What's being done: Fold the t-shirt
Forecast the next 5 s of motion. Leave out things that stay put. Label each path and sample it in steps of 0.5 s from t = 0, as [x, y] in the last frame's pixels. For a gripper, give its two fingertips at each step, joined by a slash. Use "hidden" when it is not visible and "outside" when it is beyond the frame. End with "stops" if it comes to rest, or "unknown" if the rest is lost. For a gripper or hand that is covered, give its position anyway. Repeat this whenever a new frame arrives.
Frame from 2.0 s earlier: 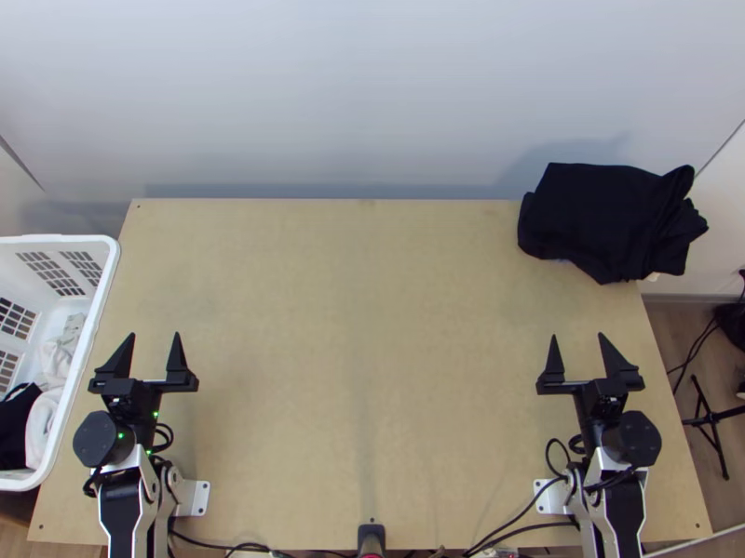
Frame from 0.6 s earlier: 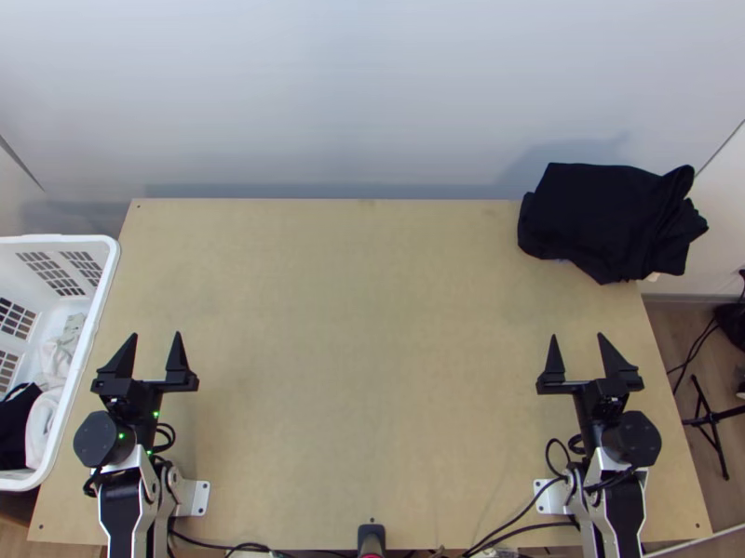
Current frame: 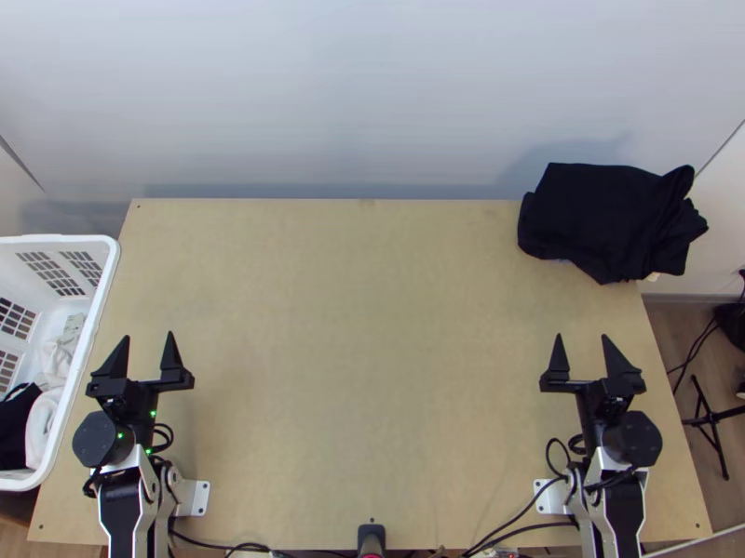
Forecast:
white t-shirt: [44, 407] [44, 407] [44, 407] [44, 407] [44, 407] [44, 407] [44, 407] [44, 407] [44, 403] [39, 376] [43, 312]
robot's left gripper: [141, 338]/[185, 336] [107, 309]/[153, 305] [71, 243]/[124, 238] [79, 203]/[129, 197] outside/[37, 200] outside outside/[35, 315] [36, 357]/[70, 340] [58, 351]/[66, 347] [25, 317]/[25, 317] outside
robot's right gripper: [557, 333]/[605, 334] [589, 300]/[647, 300] [582, 216]/[644, 210] [530, 171]/[585, 163] [469, 189]/[519, 174] [410, 218]/[456, 194] [393, 244]/[437, 216] [386, 251]/[429, 223] [380, 251]/[423, 222] [380, 254]/[422, 226] [386, 250]/[430, 222]

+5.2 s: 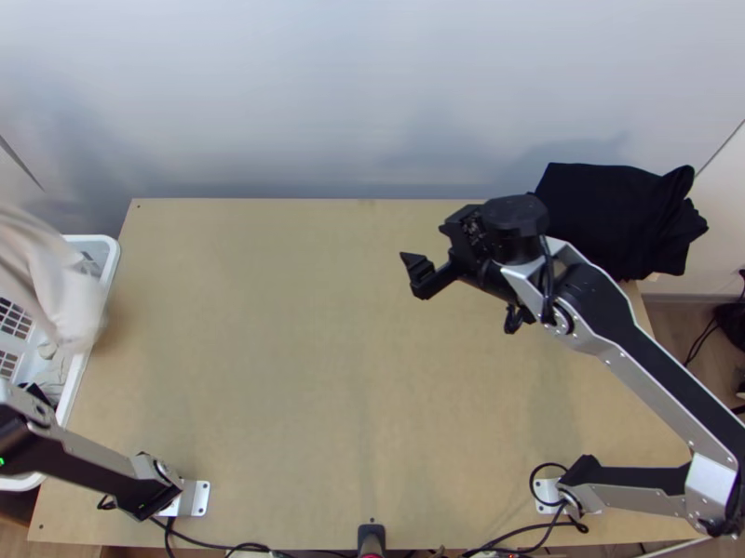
white t-shirt: [47, 284] [63, 284] [79, 285] [207, 255] [375, 270] [375, 351] [357, 355] [300, 322] [283, 322] stops
robot's left gripper: outside outside outside outside [383, 44]/[383, 44] [398, 207]/[398, 208] [279, 231]/[280, 231] [170, 208]/[170, 208] [130, 230]/[155, 237] [134, 267]/[174, 274] [165, 319]/[204, 326]
robot's right gripper: [396, 252]/[440, 224] [421, 263]/[465, 237] [451, 278]/[496, 255] [480, 289]/[526, 271] [510, 296]/[557, 285] [535, 295]/[583, 292] [525, 300]/[571, 297] [520, 300]/[566, 296] [479, 327]/[518, 319] [428, 344]/[460, 336] [387, 342]/[417, 336]

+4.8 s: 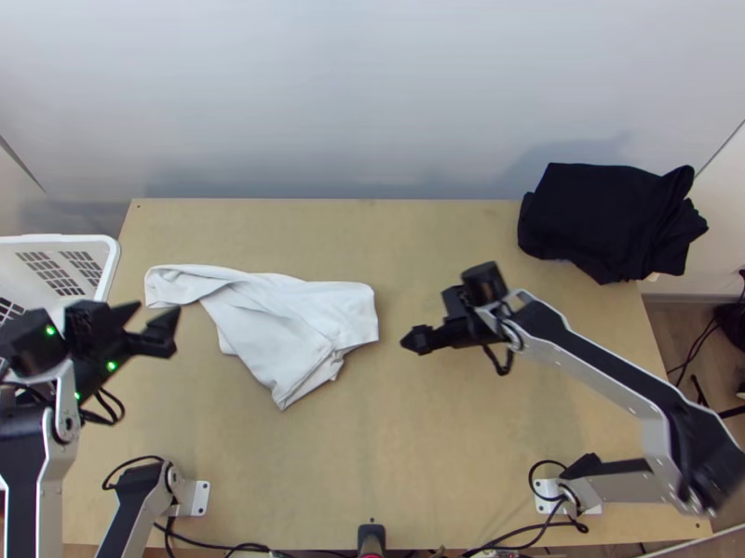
white t-shirt: [282, 325] [282, 325] [282, 325] [281, 324] [289, 307] [318, 282] [412, 241] [467, 224] [471, 230] [475, 236] [476, 240]
robot's left gripper: [143, 298]/[184, 305] [196, 338]/[231, 348] [213, 345]/[246, 356] [213, 344]/[246, 355] [225, 347]/[257, 360] [248, 352]/[277, 371] [260, 350]/[288, 372] [302, 322]/[331, 348] [400, 317]/[428, 352] [473, 334]/[499, 369] [509, 336]/[531, 372]
robot's right gripper: [401, 343]/[432, 335] [369, 340]/[399, 334] [352, 329]/[380, 323] [364, 323]/[365, 322] [372, 245]/[372, 245] [387, 148]/[387, 148] [480, 45]/[480, 45] [507, 37]/[507, 37] [501, 70]/[501, 70] [498, 81]/[498, 81] [496, 88]/[496, 88]

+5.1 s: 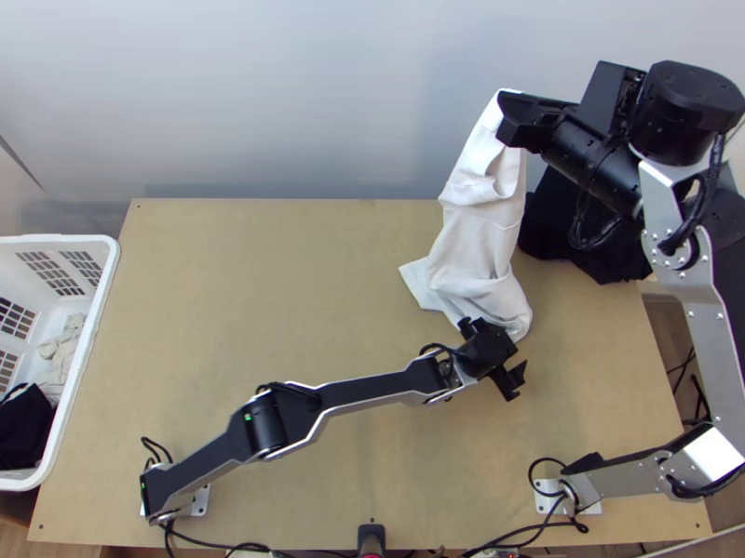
white t-shirt: [476, 241] [477, 244] [488, 226] [380, 208] [345, 238] [342, 243] [342, 244] [352, 252] [341, 263] [336, 268] [333, 270]
robot's left gripper: [511, 336]/[533, 371] [519, 334]/[525, 341] [489, 275]/[489, 275] [286, 118]/[286, 118] [128, 134]/[128, 134] [118, 169]/[118, 169] [116, 161]/[120, 159] [137, 203]/[162, 189] [120, 222]/[152, 212] [122, 246]/[158, 242] [144, 261]/[180, 261]
robot's right gripper: [496, 89]/[496, 89] [500, 97]/[500, 97] [513, 86]/[513, 86] [537, 61]/[537, 61] [524, 62]/[524, 62] [517, 79]/[517, 79] [522, 85]/[523, 85] [510, 102]/[510, 102] [481, 144]/[481, 144] [451, 125]/[451, 125] [423, 161]/[461, 163]

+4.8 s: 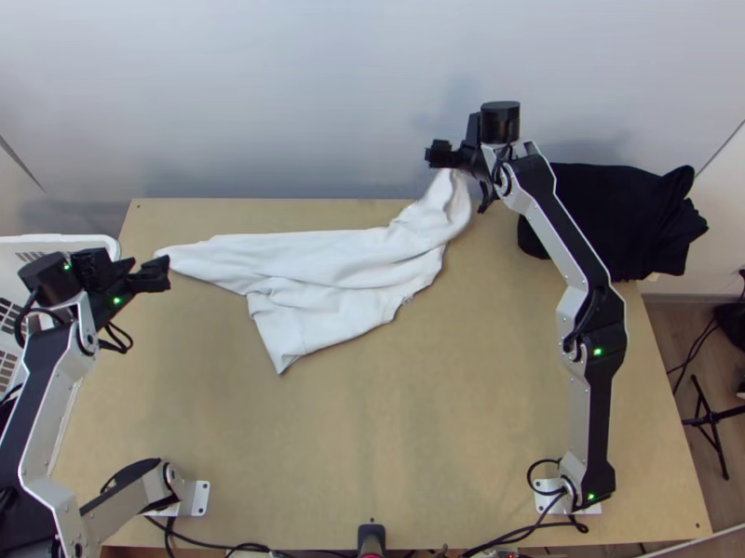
white t-shirt: [333, 270] [333, 271] [333, 272] [333, 272] [333, 272] [333, 272] [332, 264] [334, 256] [340, 254] stops
robot's left gripper: [139, 258]/[175, 256] [151, 267]/[187, 267] [176, 285]/[211, 287] [182, 302]/[217, 304] [165, 303]/[201, 304] [153, 301]/[191, 302] [151, 300]/[190, 302] [156, 289]/[195, 292] [159, 287]/[197, 291] [164, 290]/[202, 293] [172, 294]/[209, 297]
robot's right gripper: [430, 147]/[460, 149] [393, 222]/[431, 217] [360, 339]/[394, 323] [327, 350]/[361, 337] [291, 354]/[325, 342] [290, 352]/[307, 345] [307, 320]/[307, 319] [373, 222]/[374, 222] [403, 231]/[403, 231] [397, 232]/[431, 228] [383, 298]/[418, 287]

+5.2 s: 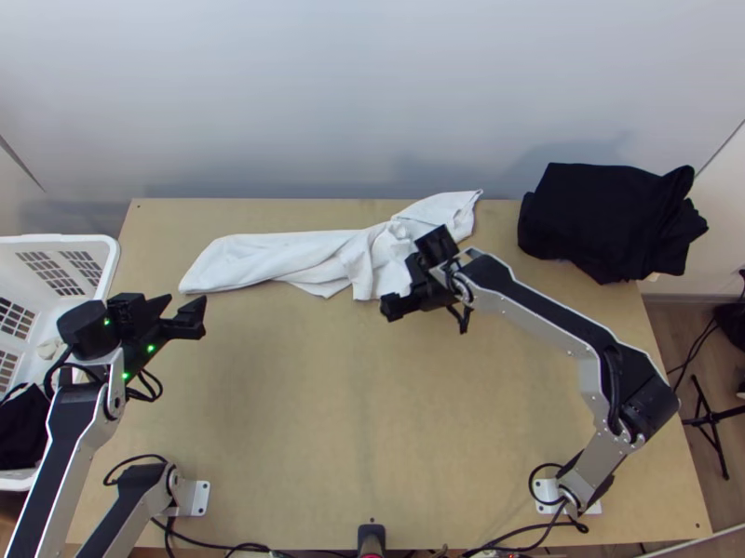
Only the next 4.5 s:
white t-shirt: [340, 253] [340, 253] [340, 253] [341, 253] [342, 253] [353, 253] [356, 254] [360, 256] [364, 255] [368, 255]
robot's left gripper: [175, 295]/[212, 298] [170, 301]/[207, 304] [163, 313]/[202, 316] [162, 314]/[201, 318] [164, 315]/[202, 320] [154, 303]/[192, 303] [209, 317]/[238, 314] [225, 316]/[252, 310] [247, 322]/[266, 317] [237, 304]/[237, 304]
robot's right gripper: [380, 309]/[414, 298] [387, 306]/[422, 297] [387, 297]/[409, 291] [400, 294]/[401, 293] [414, 248]/[415, 248] [473, 215]/[473, 215] [488, 227]/[489, 227] [492, 226]/[493, 226] [496, 227]/[497, 227] [506, 228]/[506, 228]

